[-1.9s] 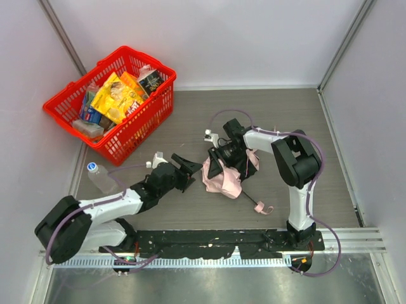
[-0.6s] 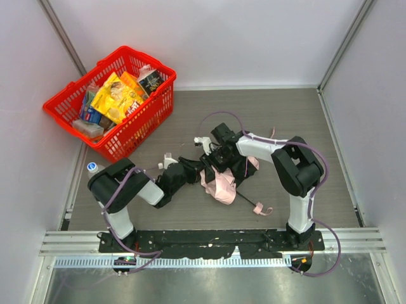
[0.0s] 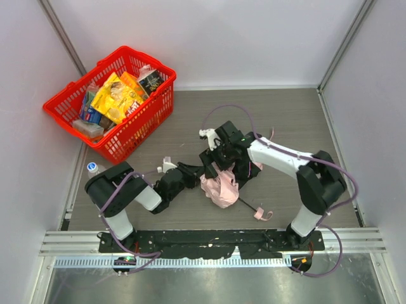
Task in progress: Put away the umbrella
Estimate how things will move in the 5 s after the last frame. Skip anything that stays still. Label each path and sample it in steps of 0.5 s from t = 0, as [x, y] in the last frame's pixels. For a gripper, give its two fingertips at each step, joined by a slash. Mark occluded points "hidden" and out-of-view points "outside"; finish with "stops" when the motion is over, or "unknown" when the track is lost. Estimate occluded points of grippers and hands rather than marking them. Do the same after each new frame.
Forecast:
robot's right gripper: [207, 177]/[219, 167] [226, 146]/[239, 145] [214, 157]/[227, 162] [225, 159]/[236, 161] [225, 162]/[232, 162] [226, 165]/[226, 165] [237, 162]/[237, 162] [243, 186]/[245, 187] [243, 161]/[258, 166] [247, 188]/[253, 190] [236, 157]/[252, 153]

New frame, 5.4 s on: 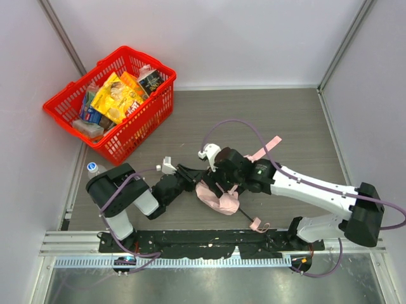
pink folding umbrella: [228, 184] [228, 184] [226, 180] [220, 174] [218, 171] [217, 169] [216, 170] stops
robot's left gripper: [206, 173]/[207, 171] [205, 176]/[207, 174] [194, 174]/[196, 171] [183, 178]/[191, 164] [184, 178]/[193, 163] [192, 177]/[197, 159] [192, 170]/[193, 167] [191, 171]/[191, 170] [191, 174]/[192, 173] stops
robot's right gripper: [211, 188]/[223, 174] [208, 196]/[220, 183] [206, 183]/[208, 181] [199, 177]/[202, 174] [197, 176]/[199, 175] [197, 178]/[198, 177] [196, 179]/[197, 177] [198, 183]/[208, 173] [190, 185]/[200, 168] [188, 179]/[200, 162] [195, 190]/[204, 171]

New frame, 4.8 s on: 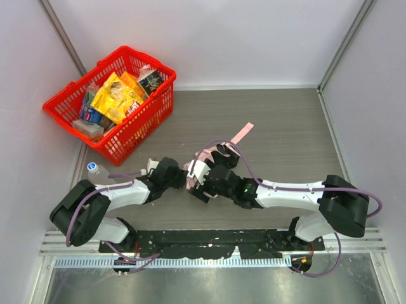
pink folding umbrella: [214, 171] [214, 169] [215, 168] [216, 166] [215, 163] [214, 161] [213, 162] [213, 163] [211, 165] [212, 165] [215, 166]
robot's left gripper: [190, 174]/[190, 174] [190, 174]/[190, 174] [190, 174]/[190, 174] [183, 178]/[189, 164] [180, 177]/[187, 162] [191, 176]/[196, 160] [191, 170]/[197, 155] [192, 170]/[198, 154] [190, 176]/[197, 157] [193, 169]/[195, 165] [197, 171]/[200, 165]
robot's right gripper: [195, 190]/[205, 171] [195, 192]/[201, 172] [199, 176]/[200, 172] [199, 174]/[201, 170] [200, 171]/[202, 168] [198, 169]/[200, 168] [198, 171]/[200, 171] [198, 170]/[200, 169] [197, 175]/[198, 173] [198, 173]/[200, 171] [198, 177]/[208, 167]

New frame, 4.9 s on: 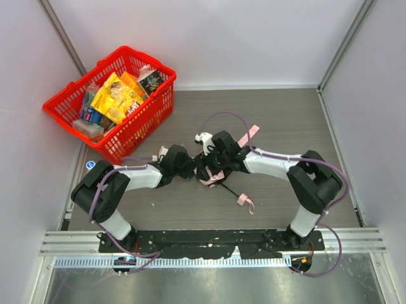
pink folding umbrella: [215, 166] [217, 168] [217, 168] [212, 168] [209, 166] [209, 166] [209, 169] [211, 172] [210, 172] [208, 172] [205, 170]
robot's left gripper: [197, 170]/[200, 165] [195, 174]/[197, 169] [193, 175]/[195, 170] [181, 180]/[189, 163] [182, 178]/[189, 162] [191, 175]/[197, 159] [192, 174]/[194, 167] [194, 178]/[196, 171] [194, 180]/[196, 174] [188, 179]/[191, 170] [184, 179]/[190, 162]
robot's right gripper: [197, 177]/[207, 168] [195, 178]/[205, 166] [197, 179]/[203, 172] [195, 176]/[198, 173] [195, 174]/[197, 173] [194, 175]/[196, 175] [194, 176]/[197, 175] [191, 187]/[202, 177] [198, 184]/[207, 174] [193, 181]/[198, 175] [191, 175]/[195, 172]

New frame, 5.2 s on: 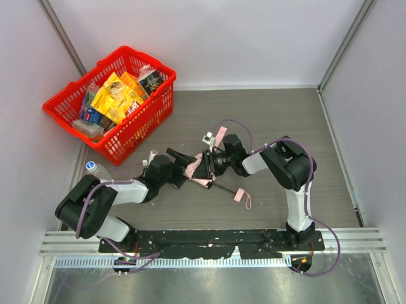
pink folding umbrella: [204, 170] [202, 172] [203, 172] [205, 172] [206, 172] [206, 170] [206, 166] [203, 162] stops
robot's left gripper: [188, 175]/[194, 159] [189, 173]/[190, 169] [189, 174]/[192, 169] [192, 174]/[194, 168] [192, 174]/[195, 169] [192, 175]/[195, 169] [187, 176]/[195, 160] [176, 180]/[186, 165] [187, 171]/[194, 154] [185, 170]/[190, 159] [188, 163]/[191, 159]
robot's right gripper: [192, 177]/[194, 175] [190, 176]/[191, 177] [193, 173]/[199, 172] [198, 181]/[206, 170] [193, 186]/[199, 175] [199, 177]/[202, 171] [198, 173]/[201, 169] [195, 170]/[198, 167] stops

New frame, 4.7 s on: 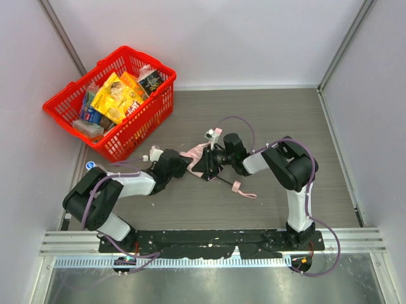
robot's left gripper: [187, 165]/[190, 160] [191, 165]/[193, 160] [191, 167]/[193, 162] [190, 168]/[194, 164] [190, 169]/[192, 165] [182, 174]/[191, 158] [181, 171]/[190, 155] [183, 168]/[187, 160] [184, 169]/[189, 162] [183, 172]/[189, 164] [184, 173]/[189, 166]
robot's right gripper: [193, 172]/[196, 170] [196, 171]/[202, 167] [202, 170]/[213, 159] [194, 178]/[203, 165] [199, 172]/[202, 167] [194, 170]/[199, 164] [191, 171]/[194, 168] [191, 173]/[193, 170] [192, 174]/[197, 170] [190, 181]/[202, 168] [189, 177]/[198, 165]

